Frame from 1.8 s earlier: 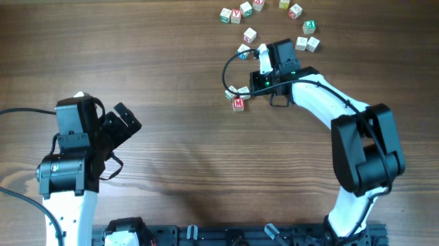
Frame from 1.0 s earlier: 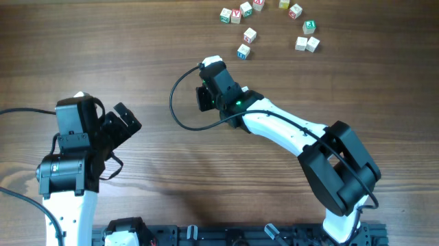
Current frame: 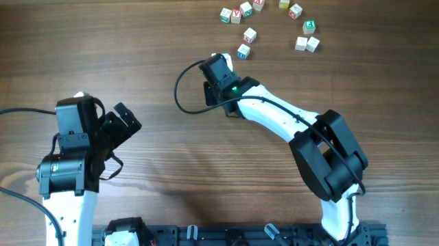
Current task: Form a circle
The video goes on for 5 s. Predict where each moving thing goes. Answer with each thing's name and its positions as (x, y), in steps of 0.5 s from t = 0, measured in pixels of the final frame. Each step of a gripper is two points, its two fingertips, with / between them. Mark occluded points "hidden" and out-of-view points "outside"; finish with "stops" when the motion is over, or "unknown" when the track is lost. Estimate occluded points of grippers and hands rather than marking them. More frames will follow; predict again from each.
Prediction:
robot's right gripper: (216, 88)/(216, 88) (218, 85)/(218, 85) (221, 87)/(221, 87) (221, 88)/(221, 88) (222, 89)/(222, 89) (220, 83)/(220, 83) (244, 71)/(244, 71) (239, 72)/(239, 72) (238, 81)/(238, 81) stops

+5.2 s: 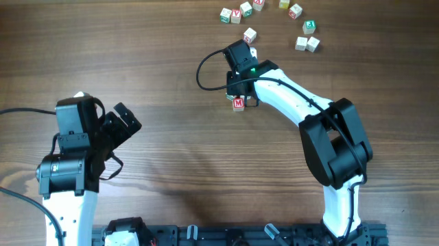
robot's left gripper: (100, 136)/(131, 114) (100, 136)/(131, 114) (100, 136)/(131, 114) (100, 136)/(131, 114) (100, 136)/(131, 114) (100, 136)/(131, 113) (100, 136)/(131, 114) (100, 136)/(131, 113) (100, 136)/(131, 114) (100, 136)/(131, 114) (110, 140)/(141, 126)
robot's right gripper: (239, 84)/(239, 84) (239, 85)/(239, 85) (239, 84)/(239, 84) (248, 70)/(248, 70) (285, 48)/(315, 55) (319, 62)/(362, 74) (369, 71)/(419, 77) (356, 114)/(394, 119) (342, 120)/(373, 130) stops

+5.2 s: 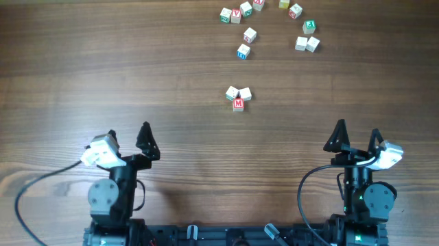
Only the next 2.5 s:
robot's left gripper: (113, 131)/(146, 123) (119, 132)/(153, 129) stops
robot's right gripper: (342, 120)/(374, 130) (342, 120)/(374, 130) (342, 120)/(374, 130) (329, 121)/(361, 127) (322, 124)/(360, 125) (320, 125)/(359, 124)

